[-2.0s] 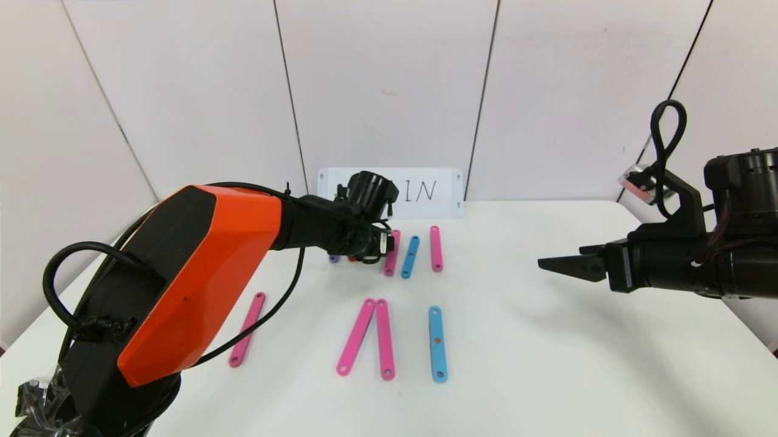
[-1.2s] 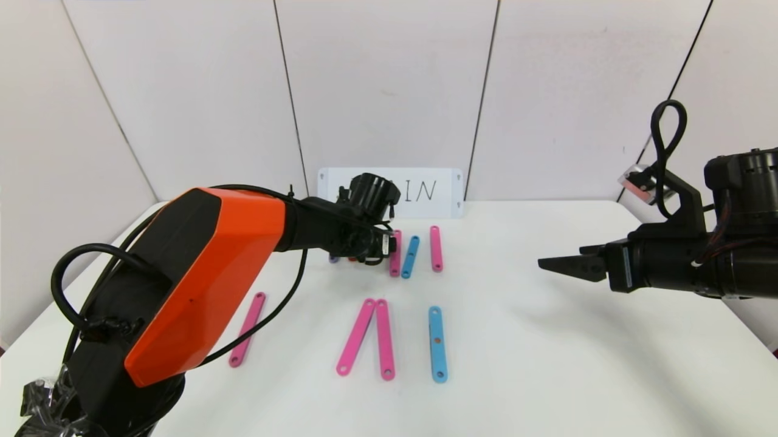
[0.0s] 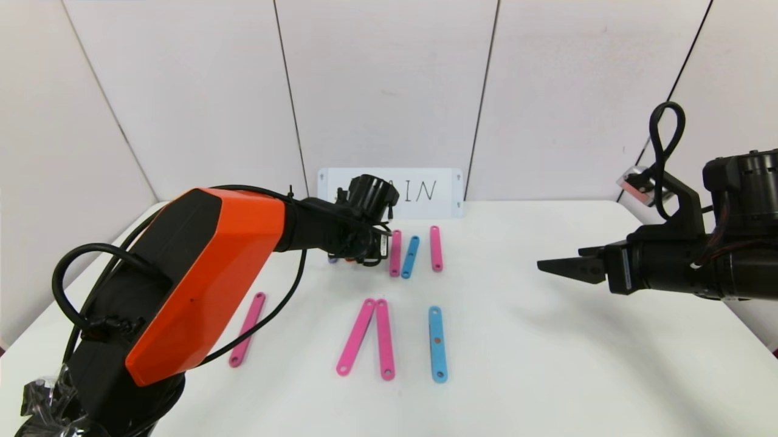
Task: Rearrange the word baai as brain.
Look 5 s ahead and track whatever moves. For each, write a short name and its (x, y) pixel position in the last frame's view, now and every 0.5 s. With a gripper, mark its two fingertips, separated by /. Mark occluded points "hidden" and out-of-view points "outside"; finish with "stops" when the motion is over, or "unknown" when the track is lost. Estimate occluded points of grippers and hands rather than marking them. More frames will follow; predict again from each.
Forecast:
red curved piece: (359, 251) (356, 242) (338, 255) (318, 270) (298, 285) (281, 294) (278, 297) stops
robot's left gripper: (358, 245)/(365, 246) (358, 232)/(364, 233) (354, 233)/(360, 233) (329, 251)/(336, 252) (301, 280)/(309, 281) (284, 288)/(292, 289) (282, 290)/(290, 291) (282, 293)/(290, 294) (269, 292)/(305, 295) (270, 270)/(323, 273) (292, 240)/(341, 241)

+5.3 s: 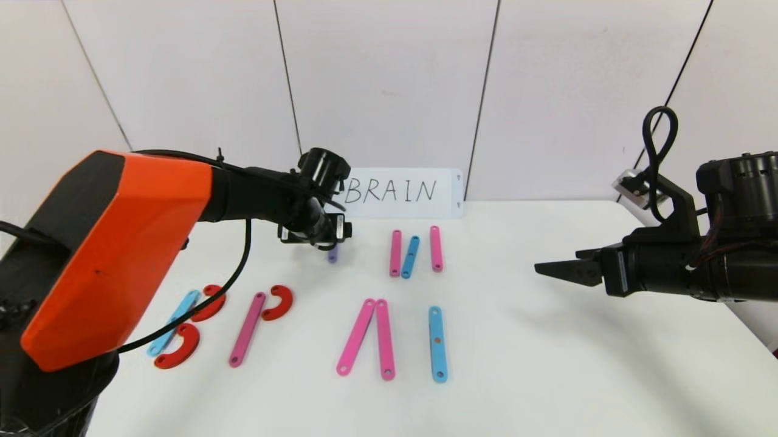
short purple strip: (333, 248) (333, 248) (329, 248) (321, 247) (311, 251) (292, 263) (281, 286) (271, 309) (270, 319) (269, 330) (268, 340)
robot's left gripper: (296, 234)/(343, 234) (303, 240)/(345, 240) (318, 243)/(331, 243) (322, 243)/(328, 243) (311, 241)/(317, 240) (288, 259)/(295, 257) (273, 281)/(281, 279) (267, 308)/(275, 304) (265, 323)/(273, 319) (264, 330)/(272, 327) (263, 333)/(272, 329)

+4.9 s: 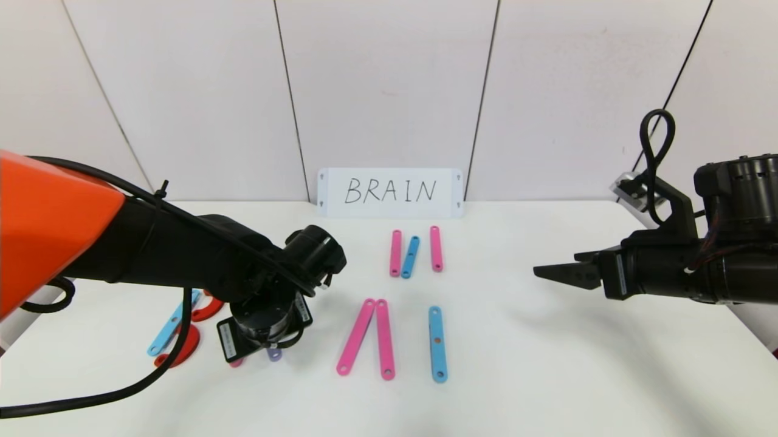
robot's left gripper: (264, 332)/(272, 328) (256, 338)/(281, 328) (243, 342)/(302, 317) (248, 327)/(310, 312) (259, 280)/(310, 281) (235, 225)/(279, 227) (208, 202)/(251, 201) (200, 199)/(244, 197) (205, 202)/(249, 200) (209, 204)/(253, 202) (217, 208)/(260, 207)
robot's right gripper: (543, 268)/(582, 258) (543, 269)/(582, 258) (542, 269)/(581, 258) (542, 269)/(580, 258) (534, 261)/(574, 250) (502, 227)/(546, 221) (451, 227)/(498, 219) (400, 236)/(446, 225) (380, 238)/(423, 228) (376, 245)/(417, 234) (374, 251)/(414, 239)

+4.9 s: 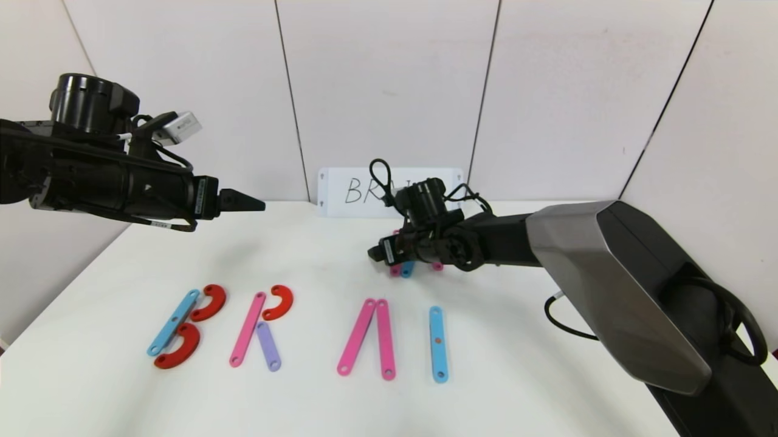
pink strip: (395, 252) (395, 252) (396, 251) (397, 249) (400, 240) (412, 215) (442, 218) (477, 253) (489, 290) (487, 311) (486, 327)
robot's right gripper: (375, 250)/(415, 239) (375, 248)/(415, 235) (375, 250)/(414, 238) (388, 246)/(402, 242) (395, 235)/(401, 233) (404, 202)/(411, 201) (438, 211)/(445, 210) (472, 243)/(479, 242) (482, 279)/(490, 279) (482, 300)/(490, 301) (480, 314)/(489, 315)

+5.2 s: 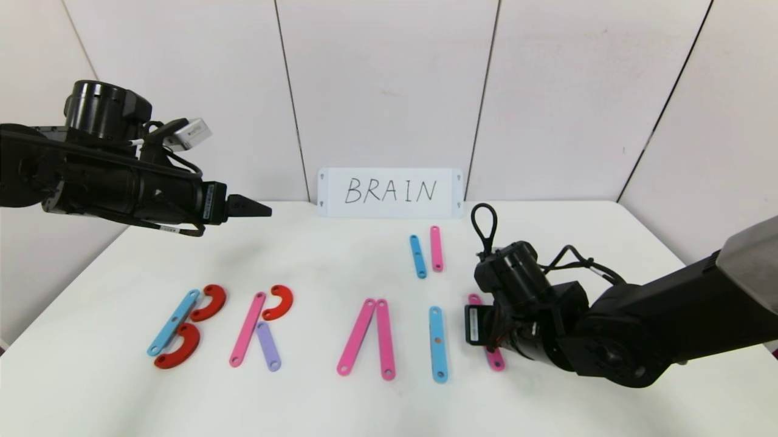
robot's right gripper: (481, 318)/(489, 319) (471, 319)/(502, 320) (460, 307)/(516, 310) (442, 264)/(495, 259) (410, 231)/(459, 224) (394, 241)/(438, 232) (390, 253)/(433, 243) (389, 256)/(431, 245) (389, 257)/(431, 247) (398, 255)/(420, 250) (407, 253)/(412, 251)

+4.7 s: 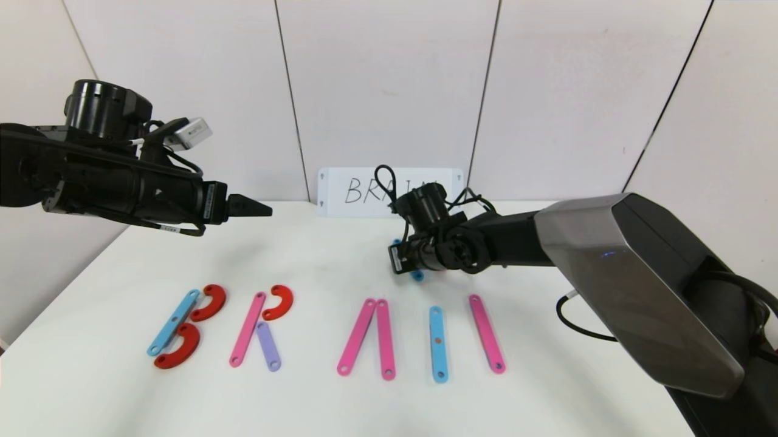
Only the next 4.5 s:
blue strip: (408, 260) (410, 259) (423, 249) (454, 255) (507, 295) (526, 316) (524, 320) (520, 321) (517, 319) (517, 328)
robot's right gripper: (405, 254)/(413, 252) (407, 252)/(413, 251) (410, 237)/(416, 236) (449, 241)/(455, 239) (502, 287)/(507, 283) (525, 309)/(530, 305) (521, 311)/(525, 307) (518, 315)/(522, 311) (512, 312)/(516, 308) (507, 323)/(527, 307)

